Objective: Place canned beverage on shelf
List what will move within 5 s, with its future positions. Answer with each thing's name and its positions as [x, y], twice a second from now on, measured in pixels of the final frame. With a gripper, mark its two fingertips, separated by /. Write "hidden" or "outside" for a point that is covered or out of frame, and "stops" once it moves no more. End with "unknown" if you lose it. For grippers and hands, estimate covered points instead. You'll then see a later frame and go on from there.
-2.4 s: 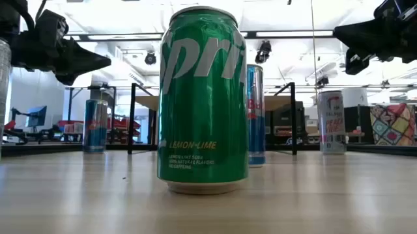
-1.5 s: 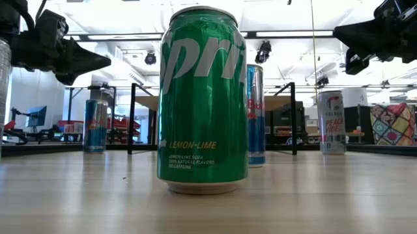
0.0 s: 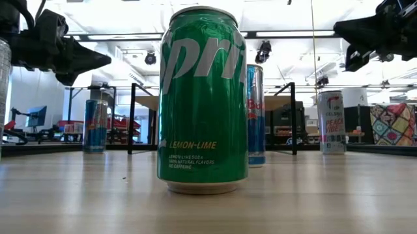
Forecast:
robot's left gripper: [111, 61]/[111, 61] [110, 68]/[110, 68] [113, 66]/[113, 62] [120, 60]/[125, 55] [119, 50]/[124, 44] [112, 71]/[119, 65] [106, 69]/[111, 62] [86, 55]/[90, 45] [83, 53]/[87, 43] [84, 54]/[87, 44] [85, 57]/[88, 47]
robot's right gripper: [332, 38]/[332, 38] [321, 69]/[321, 69] [321, 83]/[321, 83] [320, 54]/[329, 63] [323, 56]/[337, 59] [326, 62]/[341, 60] [323, 70]/[341, 72] [318, 96]/[335, 96] [319, 104]/[335, 105] [321, 105]/[338, 107] [324, 106]/[335, 107]

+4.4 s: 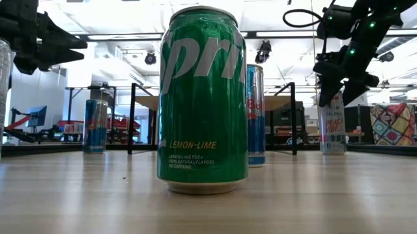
white Celsius Peach Vibe can: [332, 122] [331, 122] [326, 117] [307, 90] [290, 84] [273, 77] [260, 76] [257, 78] stops
robot's left gripper: [83, 54]/[86, 45] [84, 56]/[87, 46] [89, 61]/[93, 51] [101, 55]/[107, 47] [106, 43]/[112, 37] [107, 41]/[114, 35] [104, 49]/[112, 45] [104, 47]/[112, 43] [104, 48]/[112, 45] [114, 37]/[114, 30] [137, 33]/[133, 24]
robot's right gripper: [321, 105]/[338, 107] [323, 106]/[336, 107] [321, 100]/[330, 101] [303, 69]/[311, 71] [280, 55]/[289, 55] [264, 58]/[272, 60] [258, 63]/[266, 65] [253, 69]/[261, 71] [253, 58]/[263, 63] [271, 34]/[280, 41] [288, 42]/[295, 53]

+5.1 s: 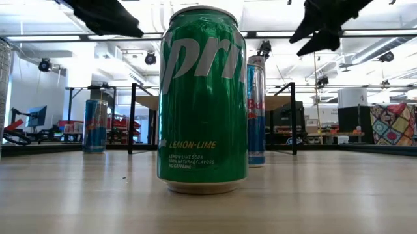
robot's left gripper: [142, 36]/[139, 27] [155, 37]/[155, 30] [164, 47]/[166, 41] [161, 44]/[162, 35] [161, 41]/[162, 32] [160, 46]/[161, 39] [163, 65]/[164, 60] [162, 64]/[164, 57] [161, 66]/[163, 60] [160, 60]/[162, 55] [161, 59]/[161, 54]
robot's right gripper: [291, 43]/[297, 55] [304, 53]/[308, 67] [339, 47]/[343, 68] outside/[413, 0] outside outside outside outside outside outside [357, 12]/[357, 29]

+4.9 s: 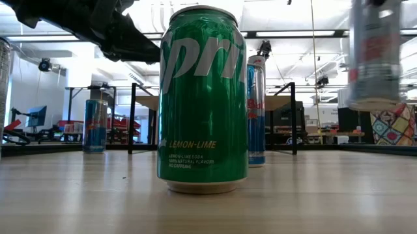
white Celsius can with red lettering: [375, 48] [306, 51] [277, 56] [263, 67] [264, 70] stops
robot's left gripper: [161, 59]/[162, 54] [158, 67]/[157, 63] [153, 77]/[153, 74] [153, 78]/[152, 75] [153, 78]/[152, 76] [152, 79]/[152, 77] [152, 80]/[152, 77] [148, 87]/[148, 86] [146, 85]/[146, 83] [150, 84]/[150, 82] [154, 70]/[154, 66]
robot's right gripper: [376, 6]/[372, 25] [304, 23]/[312, 34] [272, 32]/[280, 38] [262, 51]/[269, 55] [262, 55]/[269, 59] [257, 58]/[266, 62] [262, 51]/[270, 55] [264, 22]/[273, 29] [277, 41]/[286, 50] [280, 60]/[285, 76] [278, 63]/[281, 82]

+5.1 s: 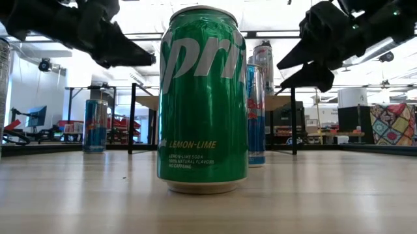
white Celsius can with green and red print: [1, 98] [1, 98] [1, 98] [0, 98] hidden [1, 100] [33, 82] [109, 52] [169, 18] [190, 14] [216, 25]
robot's left gripper: [151, 62]/[151, 58] [105, 18]/[98, 5] [69, 44]/[61, 31] [21, 59]/outside outside outside [35, 55]/[14, 37] [123, 28]/[112, 15] [171, 14]/[161, 2] [192, 16]/[185, 3] [197, 15]/outside
robot's right gripper: [278, 67]/[281, 84] [263, 72]/[264, 89] [264, 48]/[260, 70] [264, 51]/[260, 71] [264, 51]/[261, 72] [265, 55]/[262, 75] [266, 61]/[262, 78] [247, 22]/[243, 40] [233, 1]/[232, 19] [199, 26]/[204, 38] [193, 25]/[196, 38]

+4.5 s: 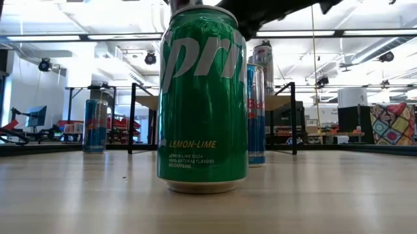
white Celsius can with green and red print: [190, 14] [216, 25] [243, 36] [260, 46] [263, 54] [265, 62] [267, 66] stops
robot's left gripper: [192, 16]/[185, 3] [197, 15]/outside outside [191, 21]/[191, 12] [177, 42]/[177, 33] [175, 48]/[176, 39] [171, 53]/[175, 47] [149, 81]/[152, 77] [131, 98]/[136, 95] [116, 82]/[126, 81] [87, 93]/[105, 94]
robot's right gripper: [199, 26]/[204, 38] [193, 25]/[196, 38] [229, 37]/[231, 50] [259, 41]/[263, 49] [260, 59]/[265, 66] [258, 62]/[263, 69] [258, 62]/[264, 71] [269, 57]/[274, 67] [289, 66]/[297, 75] [289, 66]/[293, 79] [289, 61]/[293, 74]

